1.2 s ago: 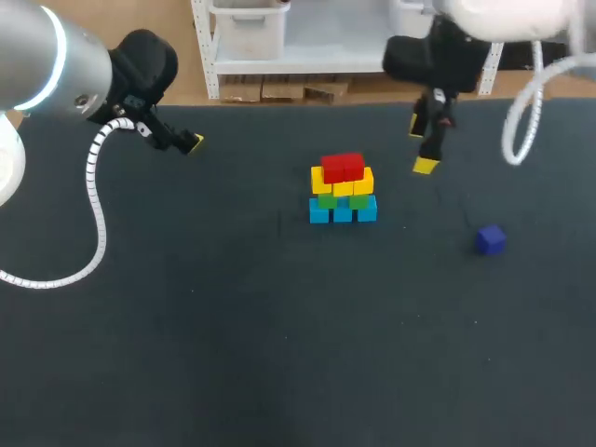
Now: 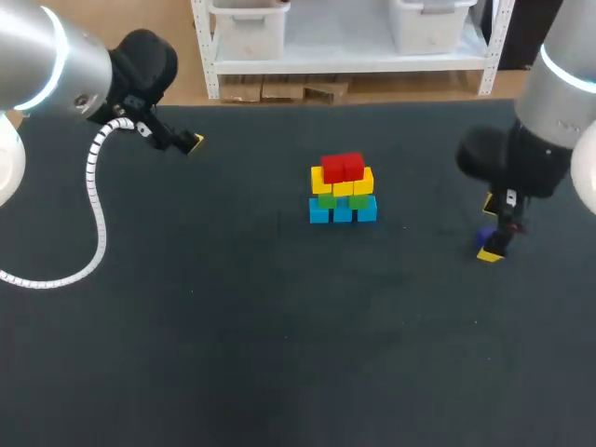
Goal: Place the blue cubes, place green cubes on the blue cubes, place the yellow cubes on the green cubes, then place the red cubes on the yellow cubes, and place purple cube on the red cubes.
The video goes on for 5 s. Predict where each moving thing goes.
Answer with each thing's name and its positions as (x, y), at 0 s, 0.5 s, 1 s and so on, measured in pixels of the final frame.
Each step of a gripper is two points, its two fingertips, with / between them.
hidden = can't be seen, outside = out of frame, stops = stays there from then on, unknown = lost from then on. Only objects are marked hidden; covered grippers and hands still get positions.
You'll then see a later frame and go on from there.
purple cube: (491, 240) (491, 240) (491, 241) (493, 242) (491, 247) (487, 251) (490, 222) (486, 188) (442, 169) (398, 150) (373, 147)
robot's right gripper: (486, 256)/(491, 212) (495, 266)/(504, 223) (476, 258)/(497, 224) (476, 260)/(501, 228) (479, 260)/(500, 235) (485, 255)/(493, 244) (491, 228)/(496, 213) (490, 192)/(491, 175) (443, 161)/(439, 143) (399, 150)/(394, 134) (370, 147)/(365, 132)

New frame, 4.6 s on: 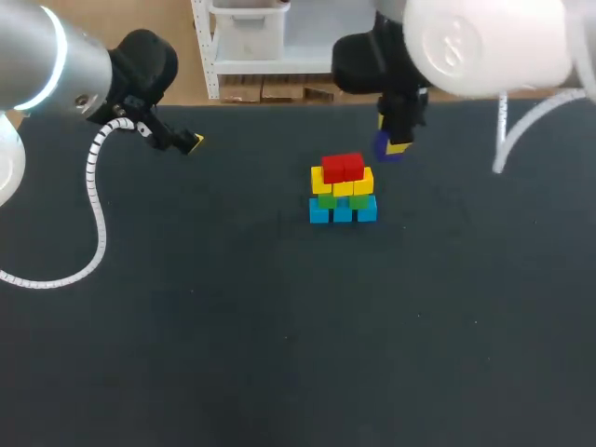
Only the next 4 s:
purple cube: (389, 146) (369, 147) (348, 147) (338, 148) (342, 151) stops
robot's right gripper: (393, 150)/(388, 134) (367, 147)/(362, 132) (346, 147)/(342, 134) (342, 152)/(338, 140) (345, 153)/(342, 142) (348, 154)/(344, 143) (349, 160)/(342, 141) (354, 155)/(343, 123) (375, 163)/(362, 131)

